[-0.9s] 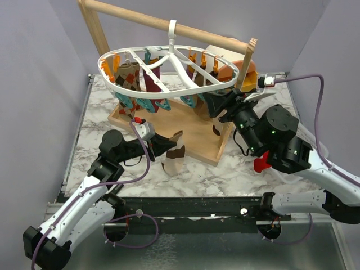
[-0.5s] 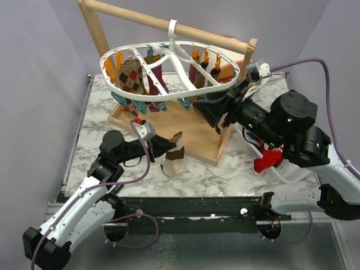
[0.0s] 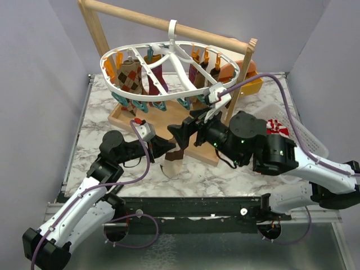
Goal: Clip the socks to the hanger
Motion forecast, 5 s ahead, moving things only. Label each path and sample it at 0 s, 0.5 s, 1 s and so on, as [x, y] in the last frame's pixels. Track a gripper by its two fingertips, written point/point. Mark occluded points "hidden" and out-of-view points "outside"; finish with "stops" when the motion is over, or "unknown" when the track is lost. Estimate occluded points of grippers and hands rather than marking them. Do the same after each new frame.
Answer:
brown and cream striped sock: [173, 156] [173, 156] [173, 156] [173, 155] [173, 154] [174, 154] [181, 140] [186, 134] [188, 135] [190, 136] [191, 137]
robot's left gripper: [176, 144]/[176, 144] [175, 144]/[175, 144] [175, 143]/[175, 143] [175, 143]/[175, 143] [175, 143]/[175, 143] [175, 142]/[175, 142] [179, 129]/[179, 129] [182, 120]/[182, 120] [192, 126]/[192, 126] stops
robot's right gripper: [170, 124]/[190, 110] [172, 109]/[196, 102] [171, 100]/[196, 95] [169, 100]/[192, 95] [175, 97]/[190, 94] [179, 95]/[188, 94] [186, 96]/[193, 94] [188, 99]/[193, 98] stops

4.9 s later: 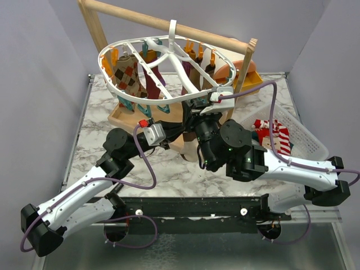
brown and cream striped sock: [191, 137] [191, 137] [190, 136] [189, 137] [188, 137] [188, 137] [188, 138] [188, 136] [188, 131] stops
robot's left gripper: [191, 123]/[191, 123] [191, 123]/[191, 123] [191, 121]/[191, 121] [191, 123]/[191, 123] [190, 124]/[190, 124] [189, 123]/[189, 123] [189, 122]/[189, 122] [188, 123]/[188, 123] [184, 117]/[190, 129] [163, 126]/[178, 148] [130, 140]/[149, 137]
robot's right gripper: [186, 99]/[191, 99] [185, 100]/[191, 100] [184, 101]/[190, 100] [185, 101]/[189, 101] [184, 102]/[189, 102] [185, 103]/[189, 102] [184, 103]/[188, 103] [179, 104]/[190, 104] [178, 105]/[201, 104] [207, 118]/[228, 112] [219, 135]/[238, 131]

